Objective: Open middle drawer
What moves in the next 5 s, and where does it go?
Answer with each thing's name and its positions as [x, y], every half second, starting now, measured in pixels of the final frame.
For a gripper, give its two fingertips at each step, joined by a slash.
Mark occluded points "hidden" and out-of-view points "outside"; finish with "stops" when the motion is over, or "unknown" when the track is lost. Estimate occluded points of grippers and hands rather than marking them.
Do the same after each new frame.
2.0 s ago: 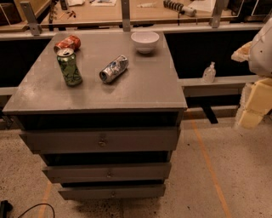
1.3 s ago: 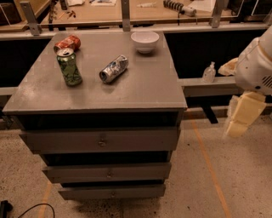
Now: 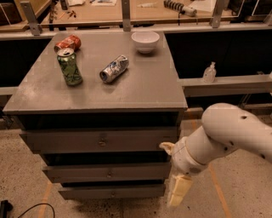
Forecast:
robot gripper: [160, 146]/[170, 207] [157, 146]/[167, 207] [149, 152]/[156, 212] [141, 159]/[147, 214] [138, 161]/[144, 214] [136, 161]/[142, 212] [134, 160]/[140, 208] [134, 160]/[139, 205] [133, 161]/[137, 199] [133, 161]/[135, 194] [132, 164]/[134, 186]

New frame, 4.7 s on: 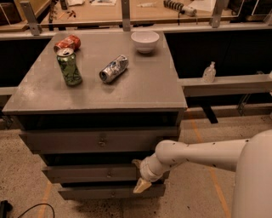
grey wooden drawer with knob: [108, 169] [108, 171] [107, 175] [107, 177] [107, 178] [107, 178] [107, 178] [107, 178] [107, 178] [107, 179] [107, 180]
robot gripper: [133, 161]/[134, 192] [132, 165]/[133, 183] [133, 172]/[133, 183] [133, 176]/[134, 185] [135, 173]/[136, 190] [138, 167]/[139, 195] [141, 160]/[142, 201] [140, 162]/[142, 206] [139, 170]/[140, 206] [139, 176]/[140, 199] [139, 181]/[140, 193]

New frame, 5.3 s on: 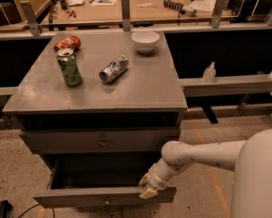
robot gripper: [139, 184]/[140, 197] [139, 184]/[140, 196] [139, 181]/[140, 196] [138, 176]/[139, 196] [137, 168]/[139, 194] [138, 174]/[138, 182] [136, 175]/[136, 178] [135, 177]/[135, 180] [133, 178]/[133, 181] [133, 180]/[133, 183] [133, 182]/[133, 185]

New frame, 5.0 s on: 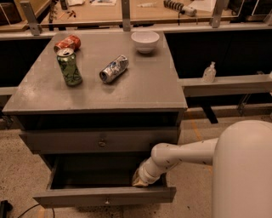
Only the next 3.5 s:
grey wooden drawer with knob: [107, 182] [107, 184] [106, 186] [106, 190] [106, 192] stops
robot gripper: [133, 182]/[133, 185] [132, 185]/[132, 188] [132, 190]/[133, 193] [132, 195]/[133, 198] [132, 198]/[132, 202] [132, 198]/[134, 201] [134, 191]/[135, 194] [138, 185]/[139, 188]

